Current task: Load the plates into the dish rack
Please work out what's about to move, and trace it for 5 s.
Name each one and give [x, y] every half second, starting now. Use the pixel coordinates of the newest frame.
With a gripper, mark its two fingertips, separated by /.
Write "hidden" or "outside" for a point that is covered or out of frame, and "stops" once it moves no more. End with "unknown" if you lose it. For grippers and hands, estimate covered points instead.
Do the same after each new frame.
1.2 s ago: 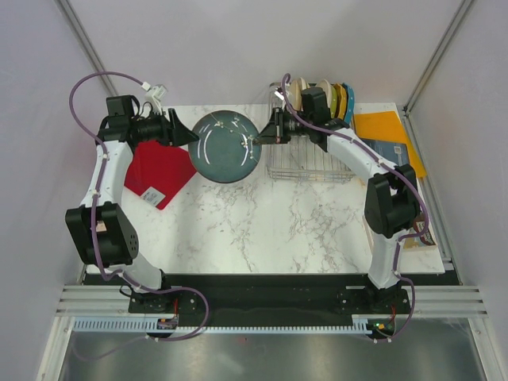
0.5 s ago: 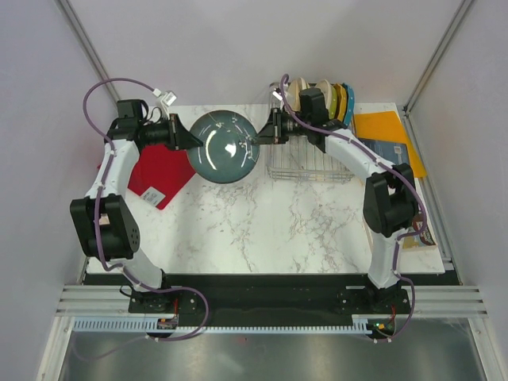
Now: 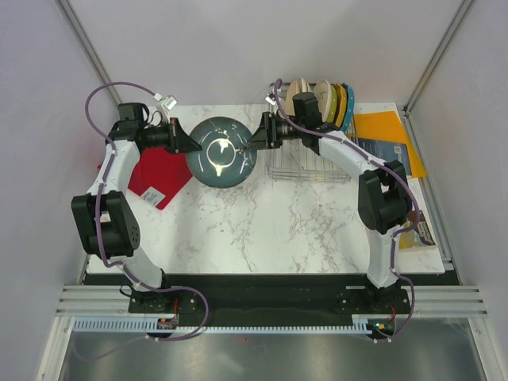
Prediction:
dark teal plate: [221, 152] [227, 151] [254, 129] [266, 86] [275, 90] [278, 101] [277, 102] [281, 95] [283, 90] [278, 98] hidden
robot's left gripper: [202, 147]/[202, 147] [204, 148]/[204, 148] [188, 146]/[198, 146] [176, 140]/[188, 142] [181, 150]/[192, 153] [183, 156]/[194, 159] [183, 156]/[194, 159] [184, 157]/[195, 160] stops
robot's right gripper: [244, 149]/[249, 149] [238, 151]/[240, 150] [258, 142]/[259, 142] [288, 75]/[290, 74] [280, 93]/[282, 92] [286, 94]/[288, 94] [285, 96]/[286, 96] [290, 90]/[292, 90] [291, 91]/[292, 90] [289, 93]/[290, 93] [276, 102]/[289, 101]

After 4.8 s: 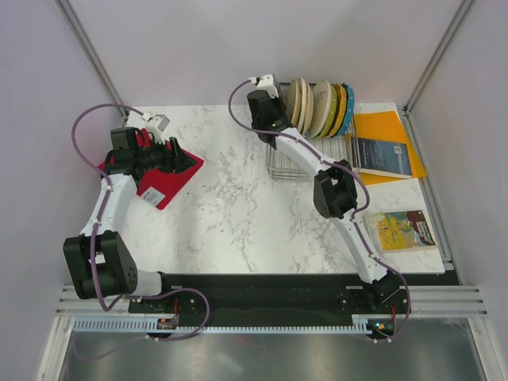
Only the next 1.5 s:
robot's left gripper: [185, 159]/[196, 162] [185, 160]/[196, 162] [182, 154]/[194, 158] [171, 131]/[192, 143]
robot's right gripper: [284, 105]/[285, 105] [268, 91]/[290, 87] [273, 86]/[302, 77] [311, 99]/[345, 89]

